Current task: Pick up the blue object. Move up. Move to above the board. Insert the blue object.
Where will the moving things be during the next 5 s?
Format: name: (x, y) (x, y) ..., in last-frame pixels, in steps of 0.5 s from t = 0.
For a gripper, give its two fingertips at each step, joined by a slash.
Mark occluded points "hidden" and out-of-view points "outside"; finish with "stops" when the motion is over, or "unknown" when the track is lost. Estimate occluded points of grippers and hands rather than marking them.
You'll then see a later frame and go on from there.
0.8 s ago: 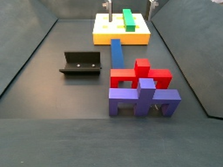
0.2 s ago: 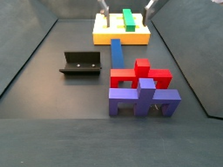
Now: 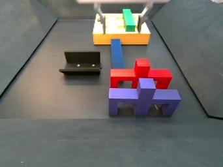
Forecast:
blue rectangular bar: (117, 58) (117, 58) (117, 58) (117, 58) (117, 58) (117, 58) (120, 58) (120, 57) (120, 56) (120, 48) (123, 18)
gripper: (104, 32)/(136, 32) (93, 44)/(120, 43) (96, 41)/(120, 40) (107, 45)/(130, 44) (106, 52)/(129, 51) (107, 57)/(130, 56) (114, 57)/(124, 56) (113, 56)/(123, 55) (113, 54)/(123, 54) (113, 45)/(124, 45) (115, 15)/(127, 15)

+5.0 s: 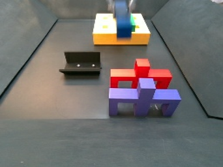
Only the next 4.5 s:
blue rectangular bar: (123, 18) hidden hidden hidden hidden hidden hidden (109, 13) (110, 17) (111, 19)
gripper: (115, 15)/(127, 15) outside outside outside outside outside (103, 2)/(111, 2) (103, 13)/(112, 13) (105, 15)/(113, 16) (106, 18)/(114, 18)

